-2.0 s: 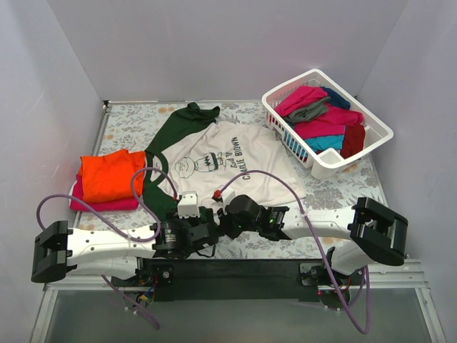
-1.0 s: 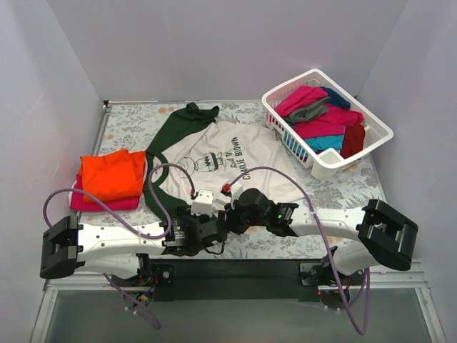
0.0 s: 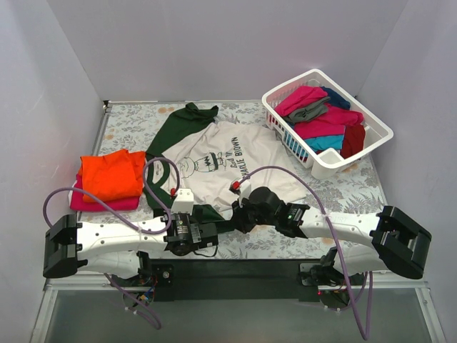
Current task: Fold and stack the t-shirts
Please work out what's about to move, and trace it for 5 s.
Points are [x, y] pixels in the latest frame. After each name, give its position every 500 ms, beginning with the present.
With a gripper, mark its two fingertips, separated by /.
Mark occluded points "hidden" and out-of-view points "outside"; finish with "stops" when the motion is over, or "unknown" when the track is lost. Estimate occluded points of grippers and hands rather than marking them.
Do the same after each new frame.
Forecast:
robot's left gripper: [161, 224]/[189, 224] [166, 225]/[195, 224] [187, 230]/[212, 223] [185, 238]/[208, 232] [196, 237]/[203, 235] [200, 228]/[202, 227] [184, 219]/[186, 218] [171, 212]/[173, 211] [161, 212]/[163, 211] [161, 212]/[163, 211] [156, 212]/[158, 211]
robot's right gripper: [228, 224]/[229, 222] [230, 225]/[232, 223] [236, 231]/[238, 229] [236, 232]/[239, 229] [235, 233]/[240, 227] [253, 208]/[267, 201] [280, 193]/[295, 190] [287, 193]/[303, 192] [285, 188]/[299, 187] [286, 182]/[298, 181] [290, 176]/[292, 176]

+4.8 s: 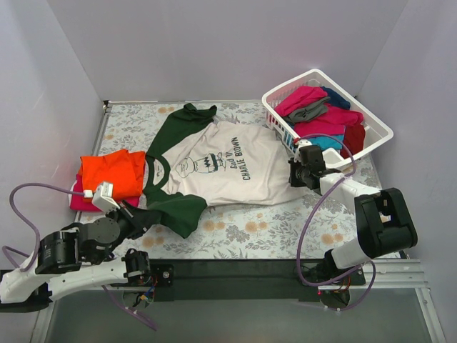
robot's right gripper: [290, 180]/[292, 180] [293, 168]/[295, 168] [282, 164]/[292, 163] [285, 172]/[299, 171] [285, 176]/[298, 175] [290, 176]/[293, 175] [288, 175]/[295, 174] [288, 174]/[294, 174] [290, 178]/[292, 178] [285, 176]/[298, 176] [287, 175]/[291, 175]

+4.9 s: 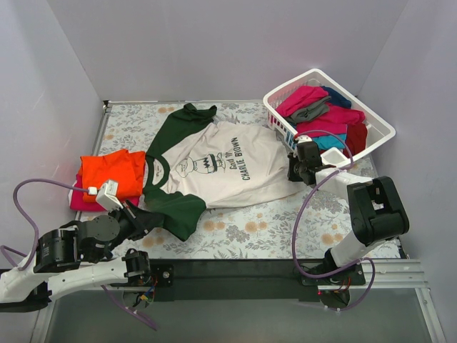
cream t-shirt with green sleeves: [214, 169] [211, 169] [204, 172] [204, 174] [204, 174] [204, 174] [205, 175] [206, 176] stops
robot's left gripper: [161, 215]/[163, 214] [153, 210]/[155, 209] [134, 207]/[135, 206] [139, 209]/[141, 208] [141, 210]/[143, 209] stops
robot's right gripper: [288, 175]/[291, 175] [281, 175]/[292, 175] [273, 186]/[286, 185] [275, 196]/[287, 194] [273, 197]/[283, 195] [275, 193]/[286, 191] [274, 194]/[283, 192] [276, 193]/[279, 193] [282, 189]/[284, 188] [282, 202]/[286, 201] [282, 201]/[284, 201]

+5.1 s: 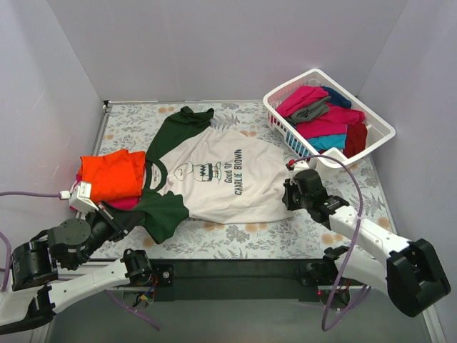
cream t-shirt with green sleeves: [208, 177] [208, 178] [211, 181] [213, 181] [217, 179] [220, 176] [221, 175] [220, 175] [218, 173] stops
robot's left gripper: [142, 212]/[144, 211] [140, 213]/[142, 212] [138, 214]/[140, 213] [139, 211]/[141, 210] [153, 191]/[155, 190] [178, 174]/[182, 173] [166, 163]/[169, 162] [168, 163]/[171, 161] [169, 141]/[172, 140] [172, 139]/[178, 137] [161, 144]/[183, 134]
robot's right gripper: [282, 199]/[284, 199] [284, 205]/[286, 204] [289, 213]/[291, 213] [302, 210]/[304, 210] [298, 196]/[300, 196] [293, 188]/[295, 188] [292, 189]/[294, 188] [296, 190]/[298, 189] [297, 184]/[300, 184] [299, 176]/[301, 176] [287, 175]/[305, 173]

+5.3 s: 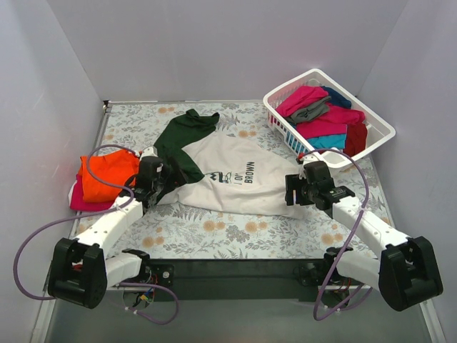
cream t-shirt with green sleeves: [221, 170] [221, 170] [222, 170] [230, 169] stops
robot's left gripper: [165, 186]/[186, 176] [165, 181]/[186, 171] [166, 183]/[186, 172] [166, 188]/[186, 178] [163, 200]/[177, 193] [167, 195]/[170, 194] [160, 185]/[162, 183] [155, 184]/[167, 177] [156, 193]/[168, 185] [159, 191]/[167, 186] [160, 191]/[166, 187]
robot's right gripper: [286, 198]/[304, 196] [285, 207]/[295, 205] [294, 197]/[296, 197] [313, 191]/[316, 191] [295, 181]/[309, 179] [272, 181]/[286, 176] [217, 174]/[227, 165] [190, 179]/[195, 168] [185, 175]/[190, 165] [189, 174]/[191, 170] [194, 164]/[195, 162]

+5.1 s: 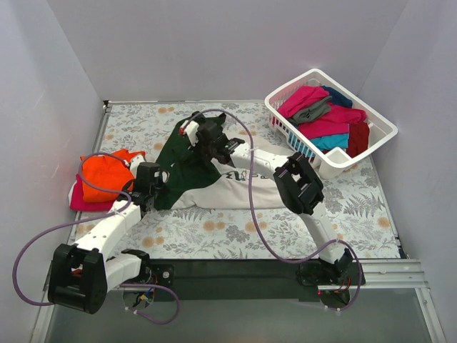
cream t-shirt with green sleeves: [231, 169] [231, 168] [231, 168] [231, 168] [226, 175] [224, 189] [225, 199] stops
robot's left gripper: [160, 191]/[166, 187] [161, 192]/[166, 188] [165, 180]/[171, 176] [207, 179]/[212, 177] [200, 193]/[204, 191] [190, 209]/[193, 207] [187, 217]/[193, 214] [191, 141]/[210, 131] [191, 131]/[209, 123] [193, 135]/[208, 128] [201, 133]/[203, 132]
robot's right gripper: [198, 155]/[199, 154] [216, 141]/[222, 137] [233, 154]/[244, 147] [256, 185]/[269, 179] [252, 194]/[264, 189] [246, 215]/[258, 209] [252, 229]/[265, 223] [248, 208]/[262, 200] stops

